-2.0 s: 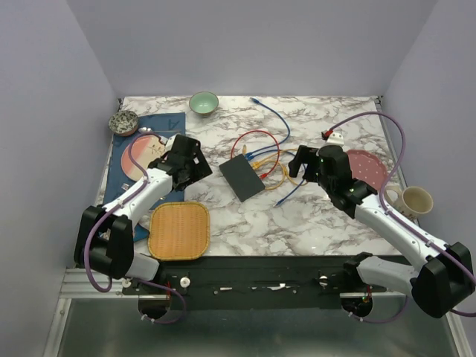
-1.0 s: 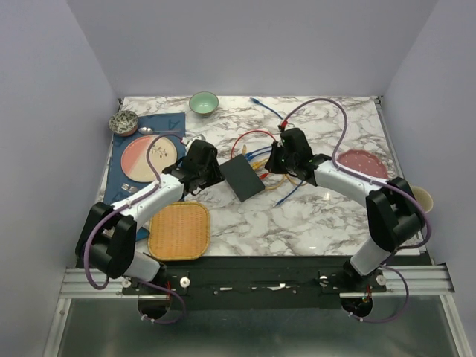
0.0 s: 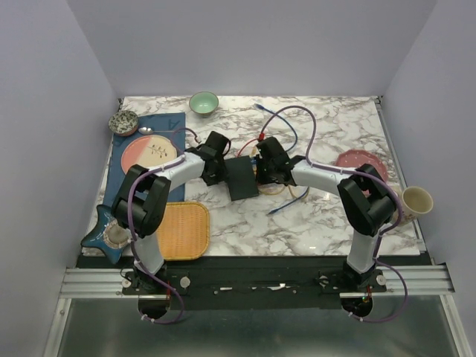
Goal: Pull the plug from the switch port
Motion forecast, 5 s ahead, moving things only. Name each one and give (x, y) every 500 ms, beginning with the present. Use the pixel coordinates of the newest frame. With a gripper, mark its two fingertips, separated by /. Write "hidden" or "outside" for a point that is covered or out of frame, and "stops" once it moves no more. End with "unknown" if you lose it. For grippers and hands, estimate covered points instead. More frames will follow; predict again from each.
black network switch: (241, 178) (235, 177) (239, 177) (241, 176) (248, 170) (254, 165) (253, 164) (251, 156) stops
red ethernet cable: (262, 154) (271, 184) (273, 182) (273, 184) (270, 193) (260, 193) (260, 192) (262, 184) (265, 179) stops
blue ethernet cable: (278, 135) (309, 176) (307, 178) (308, 178) (308, 188) (300, 217) (299, 220) (297, 214) (298, 212) stops
blue ethernet cable: (288, 184) (266, 210) (266, 210) (266, 211) (260, 212) (237, 211) (238, 209) (240, 203) (242, 200) stops
yellow ethernet cable: (283, 182) (269, 207) (271, 206) (271, 206) (263, 208) (233, 206) (232, 204) (233, 197) (235, 194) stops
looped yellow ethernet cable: (269, 176) (258, 197) (260, 196) (260, 196) (257, 195) (242, 190) (242, 189) (242, 183) (246, 180) stops
robot's left gripper: (218, 183)/(227, 181) (223, 158)/(234, 154) (213, 182)/(223, 178) (214, 199)/(222, 196) (222, 189)/(230, 186) (221, 166)/(229, 163) (214, 177)/(223, 173) (219, 173)/(228, 168) (219, 165)/(228, 161) (223, 161)/(232, 155) (221, 161)/(230, 156)
robot's right gripper: (255, 181)/(255, 181) (244, 184)/(246, 183) (268, 142)/(269, 142) (272, 159)/(273, 159) (277, 180)/(277, 180) (273, 184)/(274, 184) (271, 179)/(272, 179) (268, 171)/(268, 171) (271, 157)/(274, 158) (275, 175)/(276, 176) (272, 167)/(289, 171)

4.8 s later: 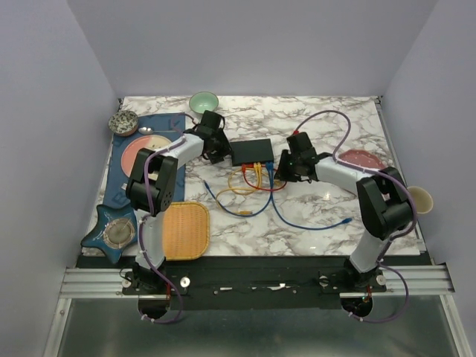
black network switch: (251, 152) (253, 154) (255, 157) (256, 165) (257, 171) (258, 173) stops
red ethernet cable: (266, 180) (269, 182) (272, 184) (276, 191) (281, 181) (280, 177) (274, 194) (277, 193) (288, 190) stops
blue ethernet cable: (300, 211) (302, 212) (305, 214) (308, 217) (315, 217) (319, 216) stops
blue ethernet cable: (244, 199) (247, 200) (249, 201) (253, 208) (265, 212) (275, 214) (275, 218) stops
yellow ethernet cable: (237, 193) (239, 195) (241, 196) (247, 201) (261, 204) (272, 207) (274, 213) stops
looped yellow ethernet cable: (248, 179) (250, 182) (252, 184) (256, 192) (264, 196) (271, 197) stops
robot's left gripper: (223, 160)/(232, 155) (219, 163)/(229, 157) (219, 165)/(228, 160) (219, 165)/(229, 158) (218, 163)/(230, 155) (220, 166)/(233, 158) (220, 170)/(232, 162) (216, 171)/(228, 163) (212, 172)/(224, 163) (223, 185)/(233, 178) (232, 192)/(241, 186)
robot's right gripper: (274, 177)/(280, 178) (274, 175)/(291, 179) (283, 181)/(283, 181) (292, 189)/(292, 189) (297, 165)/(297, 165) (302, 166)/(302, 166) (273, 193)/(277, 190) (259, 202)/(280, 187) (284, 170)/(308, 167) (288, 150)/(288, 150) (290, 165)/(290, 165)

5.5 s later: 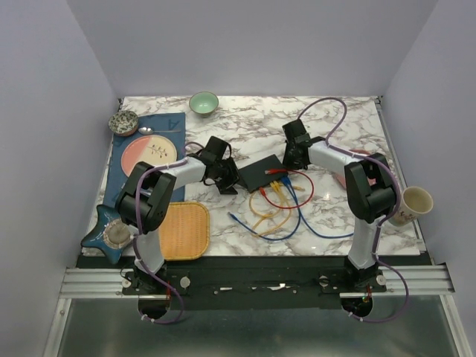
black network switch: (263, 173) (264, 166) (265, 164) (264, 164) (263, 164) (246, 158) stops
red ethernet cable: (290, 190) (289, 182) (289, 181) (289, 181) (288, 181) (264, 177) (260, 178) (260, 181) (260, 183) (263, 181) (266, 181)
blue ethernet cable: (320, 218) (322, 215) (323, 215) (323, 215) (322, 215) (295, 213) (289, 216) stops
blue ethernet cable: (274, 218) (272, 212) (270, 210) (270, 210) (269, 210) (237, 205) stops
yellow ethernet cable: (273, 213) (270, 205) (267, 203) (267, 203) (266, 203) (232, 200) (228, 199) stops
looped yellow ethernet cable: (271, 199) (270, 193) (270, 192) (270, 192) (268, 192) (242, 185) (238, 182) (238, 182) (239, 183) (244, 184) (247, 185)
robot's left gripper: (237, 192)/(246, 186) (233, 166)/(241, 160) (224, 161)/(232, 154) (237, 180)/(246, 174) (239, 178)/(248, 172) (225, 164)/(233, 157) (221, 164)/(230, 157) (212, 181)/(222, 175) (213, 184)/(223, 177) (223, 186)/(234, 180) (226, 187)/(237, 181)
robot's right gripper: (285, 168)/(285, 168) (251, 162)/(251, 162) (263, 156)/(263, 156) (288, 164)/(288, 164) (286, 169)/(286, 169) (267, 168)/(267, 168) (262, 148)/(274, 150) (276, 188)/(286, 190) (274, 188)/(280, 189) (276, 162)/(288, 162) (276, 164)/(281, 164)

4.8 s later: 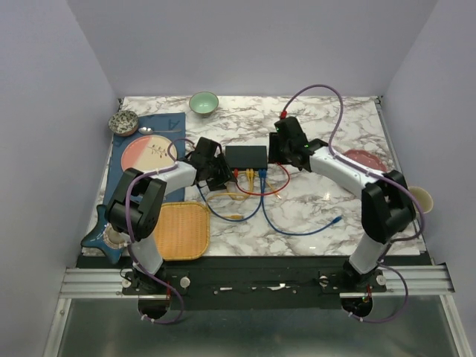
red ethernet cable: (266, 180) (266, 181) (268, 194) (267, 186) stops
robot's left gripper: (226, 187)/(237, 181) (226, 187)/(237, 181) (222, 185)/(232, 179) (215, 161)/(229, 152) (237, 160)/(237, 160) (248, 156)/(248, 156) (248, 158)/(248, 158) stops
robot's right gripper: (271, 158)/(284, 158) (282, 179)/(286, 179) (277, 208)/(279, 207) (270, 186)/(290, 184) (258, 164)/(264, 164) (262, 172)/(270, 176) (259, 170)/(264, 175) (261, 171)/(265, 175) stops

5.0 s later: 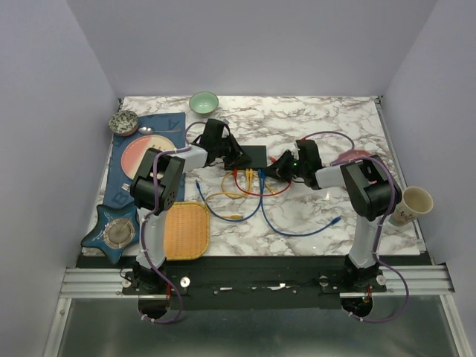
blue ethernet cable: (290, 216) (299, 225) (304, 215) (307, 224) stops
robot's left gripper: (250, 159)/(250, 159) (250, 159)/(250, 159) (249, 161)/(250, 161) (248, 162)/(249, 161) (238, 161)/(239, 160) (238, 162)/(239, 161) (238, 162)/(239, 161) (239, 161)/(240, 160) (239, 162)/(241, 161) (249, 169)/(250, 168) (250, 168)/(251, 168)
robot's right gripper: (264, 172)/(265, 173) (274, 177)/(274, 178) (300, 159)/(302, 160) (286, 160)/(299, 164) (260, 171)/(266, 176) (259, 171)/(264, 175) (259, 169)/(263, 172) (259, 170)/(260, 171) (258, 170)/(259, 171) (259, 171)/(260, 172) (264, 181)/(265, 181)

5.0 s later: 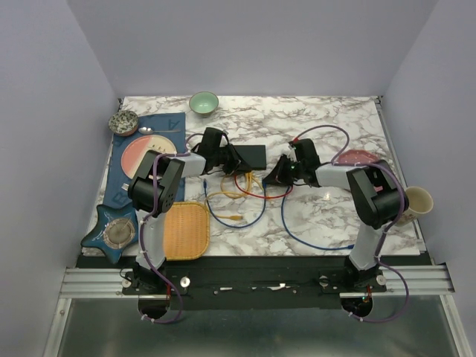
blue ethernet cable: (236, 209) (257, 208) (259, 210) stops
robot's left gripper: (250, 168)/(251, 168) (240, 160)/(241, 159) (234, 158)/(236, 156) (233, 154)/(235, 152) (232, 160)/(234, 158) (232, 160)/(234, 158) (232, 160)/(234, 158) (232, 160)/(234, 158) (232, 160)/(234, 158) (234, 161)/(235, 159) (245, 169)/(247, 167)
robot's right gripper: (264, 181)/(265, 181) (296, 177)/(296, 177) (290, 170)/(305, 175) (254, 173)/(260, 176) (247, 173)/(253, 177) (248, 170)/(252, 173) (249, 169)/(252, 173) stops

